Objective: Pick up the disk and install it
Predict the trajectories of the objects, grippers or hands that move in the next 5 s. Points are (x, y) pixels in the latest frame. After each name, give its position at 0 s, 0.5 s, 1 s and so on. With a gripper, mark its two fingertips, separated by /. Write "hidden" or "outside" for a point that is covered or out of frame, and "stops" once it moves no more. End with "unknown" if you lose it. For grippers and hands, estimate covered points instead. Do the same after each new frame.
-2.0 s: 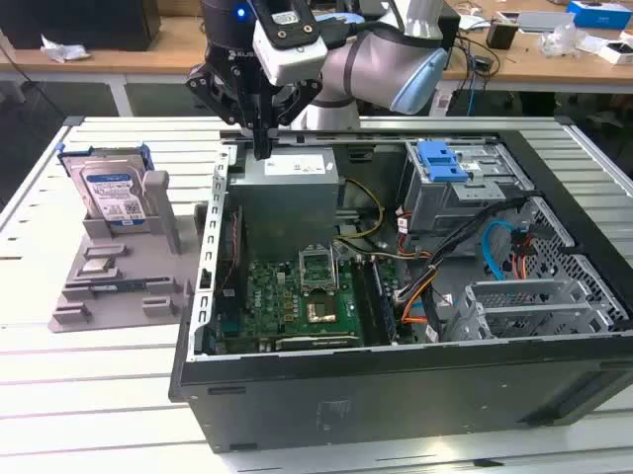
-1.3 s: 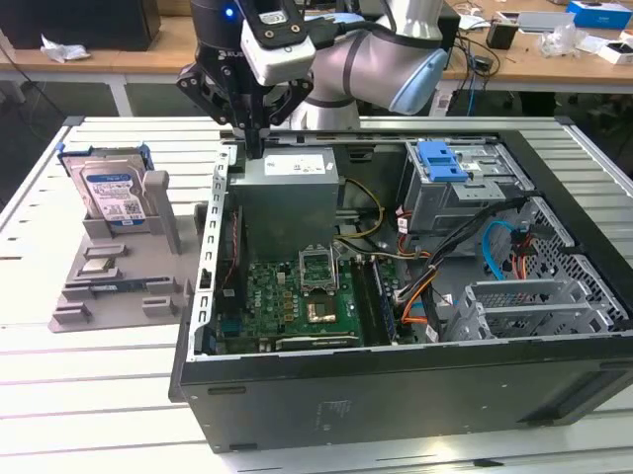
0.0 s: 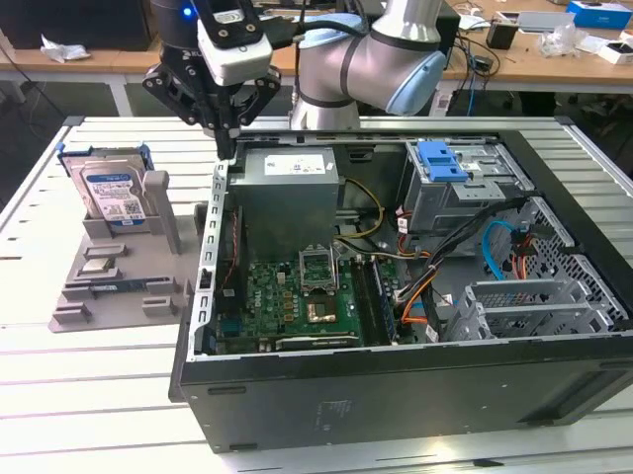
black two-finger gripper: (223, 159)/(230, 158) (202, 159)/(210, 158) (184, 159)/(192, 158) (168, 159)/(176, 158) (154, 159)/(162, 158) (140, 160)/(148, 158) (126, 160)/(134, 159) (112, 161)/(120, 159) (95, 161)/(103, 159) (76, 161)/(84, 159) (60, 159)/(68, 157)

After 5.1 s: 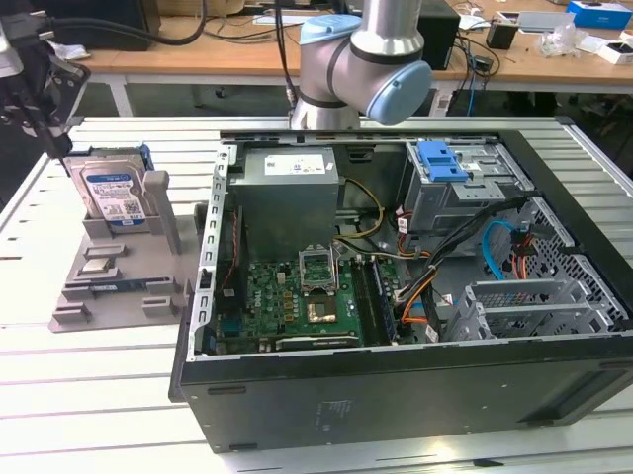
black two-finger gripper: (56, 158)/(64, 156) (49, 156)/(57, 154) (43, 155)/(51, 153) (39, 153)/(47, 151) (36, 152)/(44, 150) (32, 151)/(40, 149) stops

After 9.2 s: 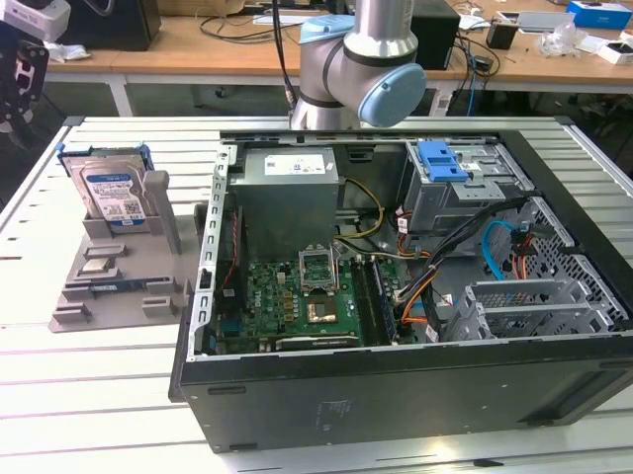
black two-finger gripper: (29, 150)/(35, 146) (28, 150)/(34, 146) (28, 150)/(34, 146) (28, 150)/(33, 145) (28, 150)/(33, 145) (28, 150)/(32, 145) (28, 150)/(32, 145) (25, 152)/(33, 143) (20, 158)/(38, 139) (14, 163)/(43, 134) (20, 161)/(50, 130)

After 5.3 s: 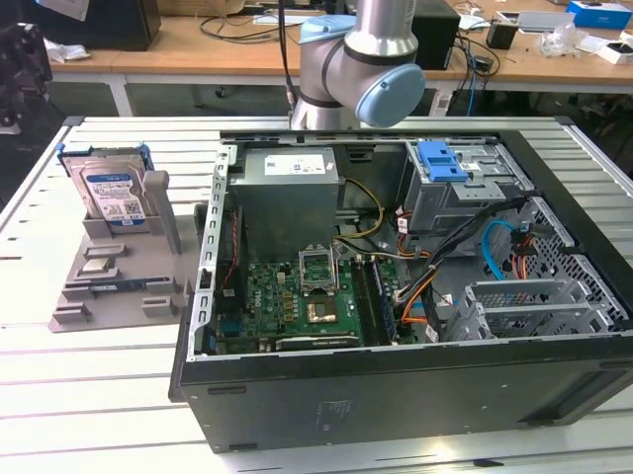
black two-finger gripper: (26, 158)/(55, 127) (38, 149)/(66, 121) (47, 145)/(73, 118) (52, 146)/(76, 121) (56, 148)/(79, 123) (61, 149)/(81, 125) (66, 153)/(85, 129) (71, 159)/(88, 135) (77, 165)/(92, 141) (83, 171)/(95, 148) (84, 175)/(96, 151)

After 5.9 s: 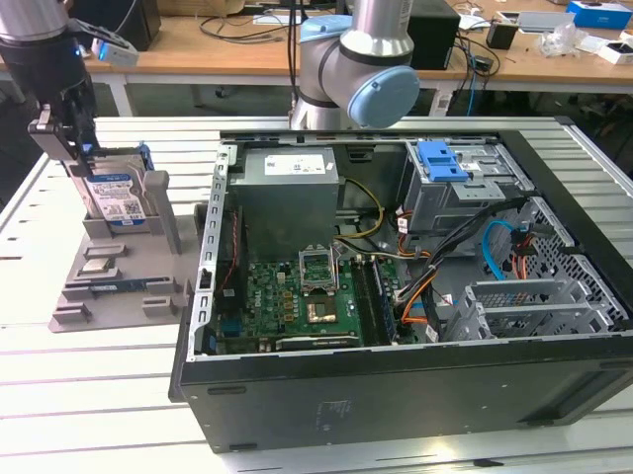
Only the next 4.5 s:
black two-finger gripper: (82, 177)/(95, 153) (84, 179)/(96, 156) (86, 181)/(97, 159) (88, 183)/(98, 161) (90, 183)/(97, 165) stops

